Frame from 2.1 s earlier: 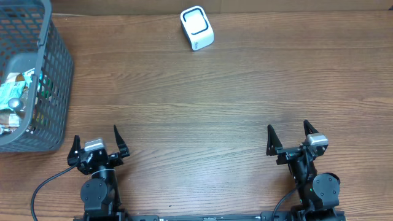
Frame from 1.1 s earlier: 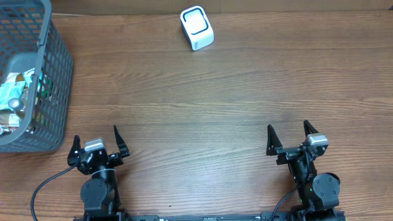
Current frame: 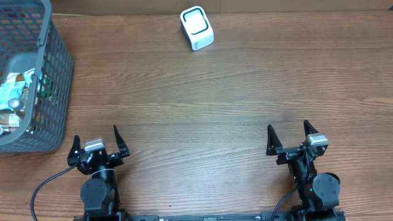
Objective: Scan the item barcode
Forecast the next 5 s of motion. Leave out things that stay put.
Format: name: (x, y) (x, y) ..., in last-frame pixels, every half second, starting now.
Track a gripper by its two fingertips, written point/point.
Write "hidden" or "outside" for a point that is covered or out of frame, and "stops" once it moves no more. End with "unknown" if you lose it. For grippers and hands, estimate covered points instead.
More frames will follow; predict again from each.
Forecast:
robot's left gripper: (79, 136)/(114, 127) (79, 136)/(114, 127) (79, 136)/(114, 127) (79, 136)/(114, 127) (76, 135)/(111, 125) (65, 121)/(111, 119) (35, 85)/(93, 89) (54, 56)/(103, 59) outside/(45, 46) outside outside/(13, 94)
robot's right gripper: (271, 126)/(302, 122) (271, 126)/(302, 122) (271, 126)/(302, 122) (271, 126)/(302, 122) (272, 125)/(304, 119) (278, 122)/(311, 116) (293, 92)/(330, 89) (278, 52)/(316, 57) (259, 57)/(292, 62) stops

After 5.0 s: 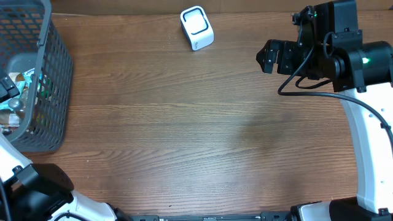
yellow bottle with silver cap: (20, 104) hidden hidden (14, 98) (33, 29) (95, 41) (167, 65) (220, 92) (224, 98) (216, 99) (214, 101)
robot's left gripper: outside/(13, 94) (4, 116)/(36, 102) (22, 113)/(33, 109) outside outside (87, 48)/(99, 45) (170, 61)/(181, 61) (223, 88)/(232, 89) (219, 86)/(228, 87) (210, 90)/(219, 91) (208, 97)/(222, 98)
robot's right gripper: (259, 57)/(292, 62) (259, 57)/(292, 62) (259, 57)/(292, 62) (259, 57)/(292, 62) (259, 57)/(292, 62) (265, 55)/(299, 63) (292, 56)/(326, 71) (291, 60)/(324, 74) stops

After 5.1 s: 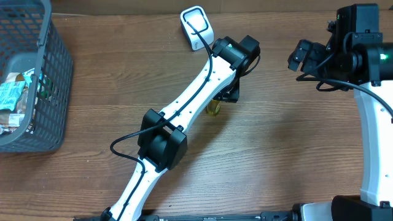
robot's left gripper: (207, 98)/(225, 100) (204, 86)/(229, 88) (114, 32)/(148, 19) outside outside (8, 87)/(29, 69) (26, 93)/(43, 80) (31, 93)/(43, 84) (35, 93)/(48, 82) (28, 95)/(54, 77) (29, 94)/(54, 75)

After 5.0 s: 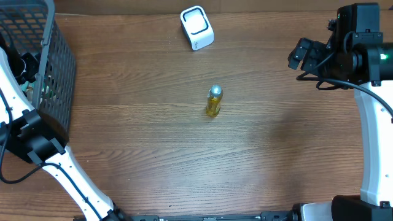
small teal tissue pack: hidden hidden hidden hidden hidden hidden (219, 128) (236, 123) (247, 120) stops
jar with green lid: (45, 90) (45, 90) (45, 90) hidden (9, 32) (75, 44) (158, 58) (168, 85) (173, 101) stops
robot's left gripper: (29, 94)/(54, 75) (29, 94)/(54, 75) (38, 101)/(61, 83) (41, 95)/(55, 83) outside/(13, 38) (48, 16)/(68, 5) (147, 63)/(166, 60) (166, 93)/(183, 92) (163, 98)/(180, 96) (162, 104)/(179, 101) (156, 103)/(185, 100)

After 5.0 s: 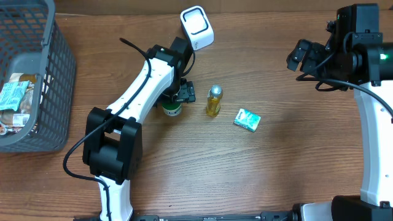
robot's left gripper: (156, 103)/(185, 100) (110, 38)/(148, 40) outside/(40, 31) outside outside/(27, 92) (5, 100)/(38, 94) (24, 103)/(32, 103) (16, 104)/(46, 100) (1, 98)/(35, 93) outside/(26, 97) (5, 111)/(35, 103)

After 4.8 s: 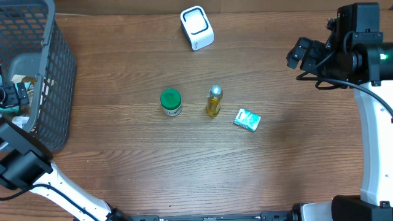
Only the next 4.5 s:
light teal flat packet: (12, 97) (8, 89) (3, 80) hidden (77, 32) (98, 54) (119, 78) (120, 88) stops
brown and cream snack pouch: (22, 104) (20, 102) (18, 100) hidden (96, 74) (119, 90) (142, 107) (145, 109) stops
robot's left gripper: outside/(27, 99) (19, 106)/(25, 104) (17, 104)/(19, 103) outside (74, 62)/(76, 61) (128, 89)/(129, 89) (133, 103)/(134, 102) (125, 114)/(147, 106) (101, 64)/(137, 63) (98, 64)/(134, 64)

